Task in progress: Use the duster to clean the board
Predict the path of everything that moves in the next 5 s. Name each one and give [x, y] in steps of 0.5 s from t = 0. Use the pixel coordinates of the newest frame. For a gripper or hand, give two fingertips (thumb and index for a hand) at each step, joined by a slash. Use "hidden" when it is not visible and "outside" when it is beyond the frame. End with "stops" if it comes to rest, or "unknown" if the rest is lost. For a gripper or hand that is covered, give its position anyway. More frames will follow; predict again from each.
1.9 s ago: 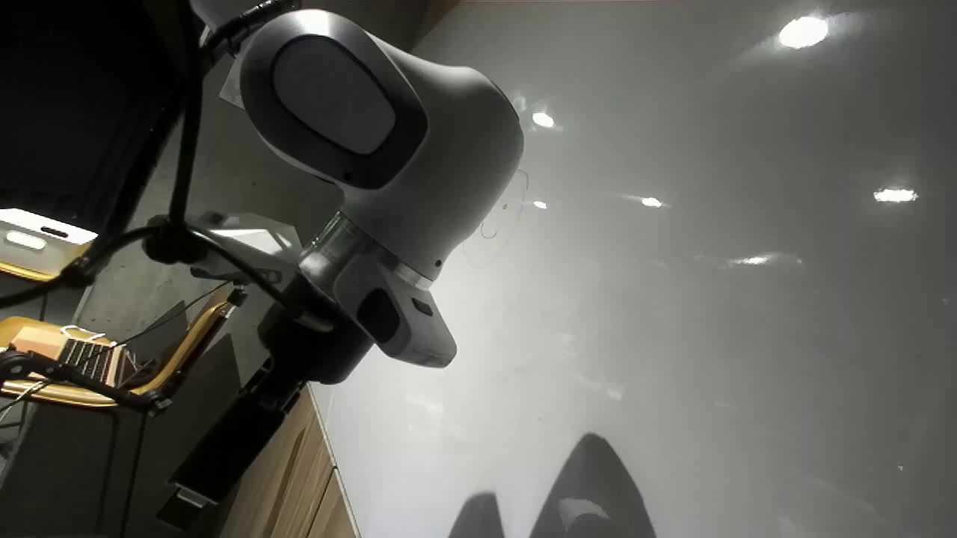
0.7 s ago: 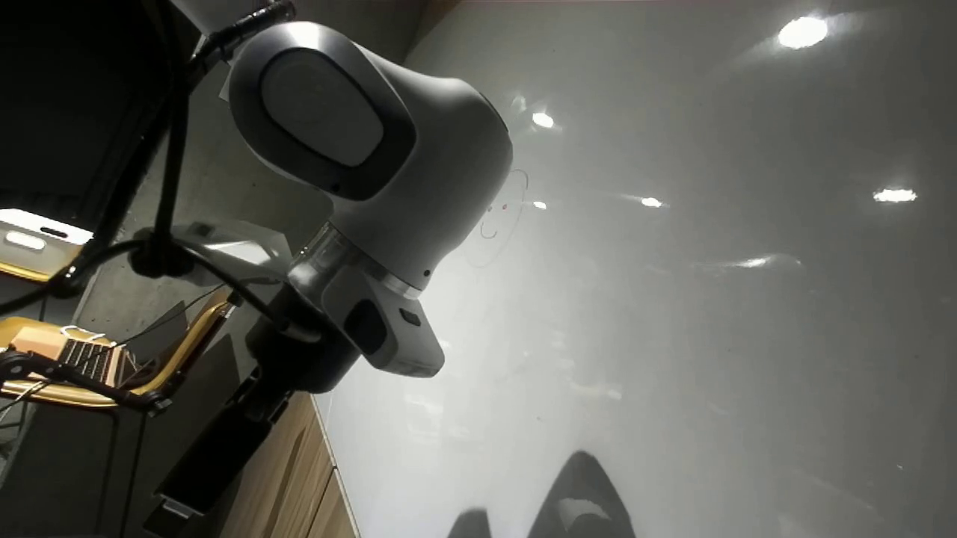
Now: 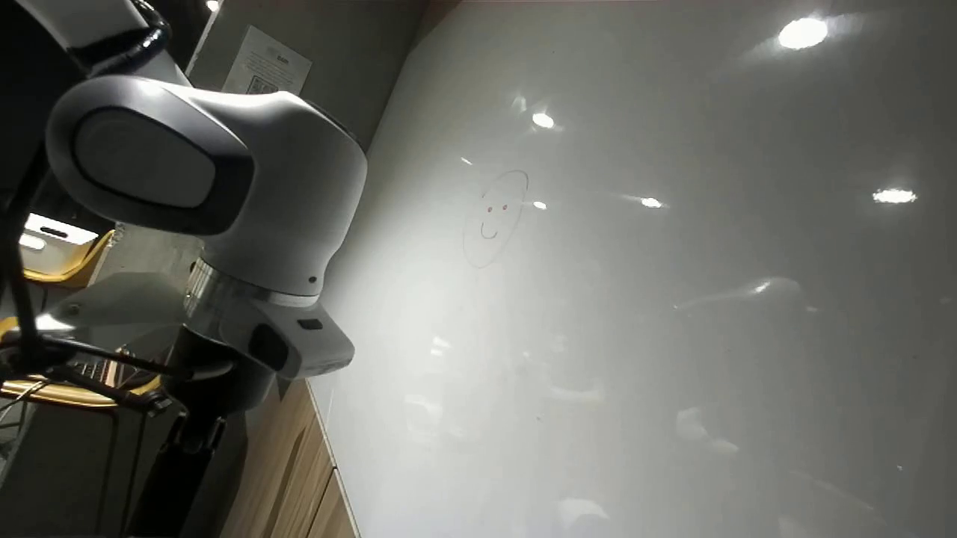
black board duster: hidden hidden hidden hidden hidden hidden hidden hidden hidden [357, 341] [388, 299]
gripper: outside/[170, 480] outside/[191, 500] outside outside outside outside outside outside [220, 519]/[225, 486] [331, 372]/[326, 353] [382, 308]/[372, 294]

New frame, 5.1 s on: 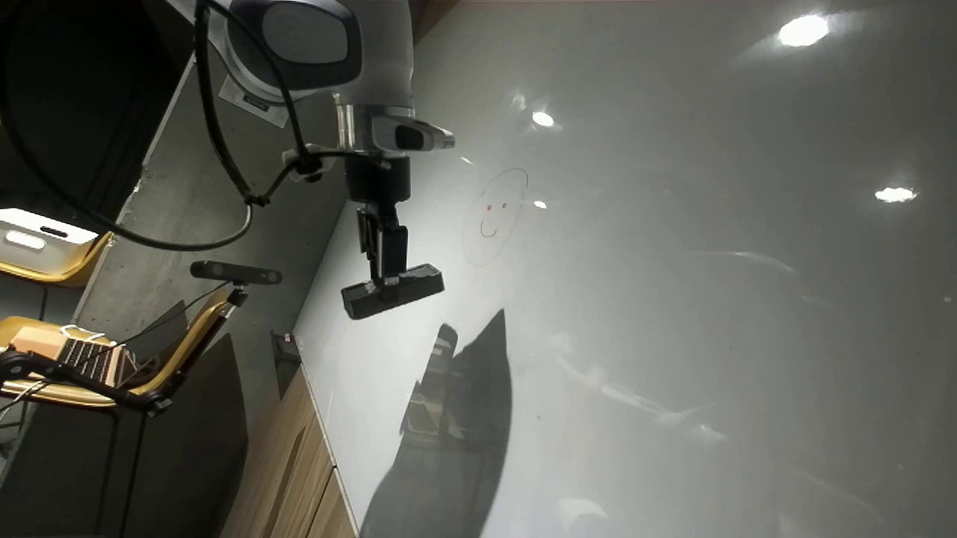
black board duster: [393, 291] [431, 266] [437, 271] [442, 283] [454, 299] [458, 302] [478, 238] [492, 207] [502, 194] [506, 208] [498, 276]
human hand: outside outside outside outside [2, 109]/[16, 124] [5, 90]/[22, 105] [5, 65]/[23, 79] outside outside outside outside
gripper: [387, 302]/[377, 289] [428, 274]/[416, 263] [434, 280]/[423, 269] [437, 295]/[425, 284] [453, 315]/[441, 303] [454, 316]/[441, 304] [475, 263]/[460, 256] [511, 149]/[493, 149] [521, 137]/[503, 139] [504, 222]/[487, 219] [492, 294]/[477, 285]

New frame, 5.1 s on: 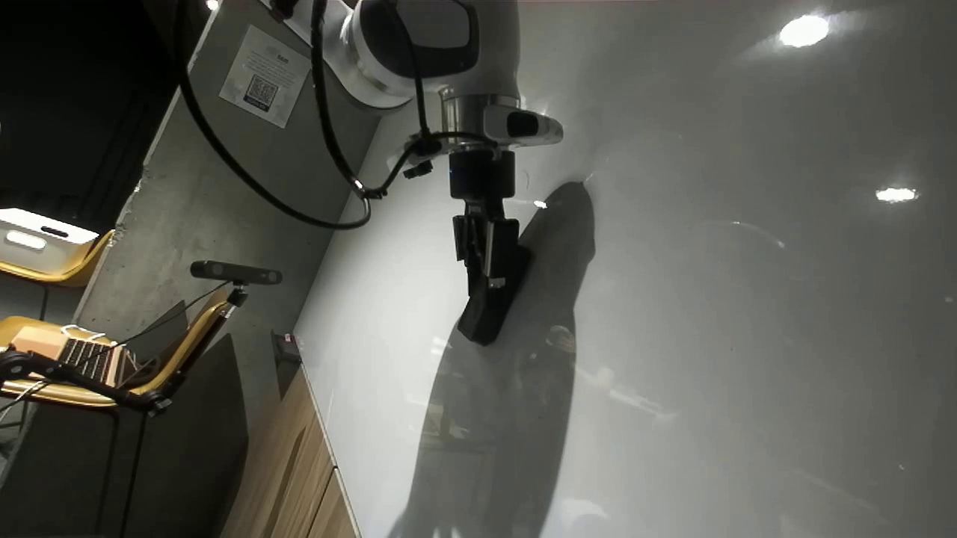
black board duster: [496, 294] [505, 236] [512, 180] [497, 154] [465, 179] [461, 219] [470, 229] [483, 230] [492, 206] [498, 184] [475, 184]
human hand: outside outside [15, 67]/[36, 83] [22, 80]/[45, 97] [17, 104]/[40, 122] [11, 109]/[31, 126] [0, 112]/[14, 125] [4, 109]/[17, 122] [22, 98]/[41, 114] [40, 89]/[65, 107] [51, 98]/[77, 114]
gripper: [492, 308]/[477, 298] [504, 273]/[487, 266] [517, 188]/[498, 188] [501, 160]/[483, 161] [466, 192]/[452, 190] [460, 230]/[445, 226] [471, 240]/[456, 236] [484, 246]/[468, 242] [494, 226]/[476, 225] [501, 191]/[483, 194] [476, 193]/[460, 195]

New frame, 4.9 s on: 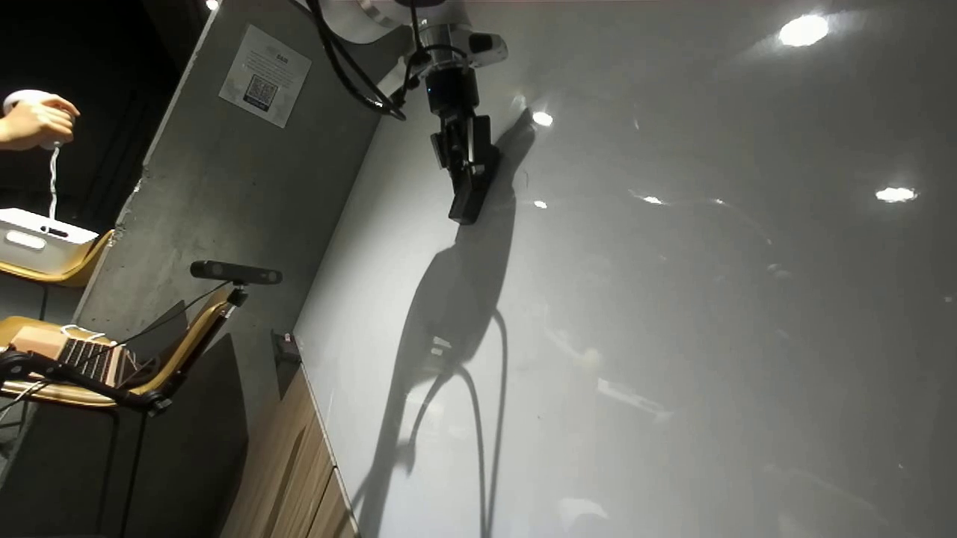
black board duster: [476, 184] [471, 188] [483, 184] [514, 175] [467, 240] [414, 309] [347, 383] hidden hidden hidden hidden
human hand: [52, 99]/[78, 115] [42, 90]/[68, 109] [10, 82]/[31, 100] outside outside outside outside outside outside outside outside
gripper: [478, 191]/[462, 193] [474, 195]/[458, 198] [487, 190]/[471, 194] [517, 181]/[498, 187] [565, 180]/[541, 190] [478, 306]/[460, 303] [333, 395]/[330, 381] [96, 534]/[125, 494] outside outside outside

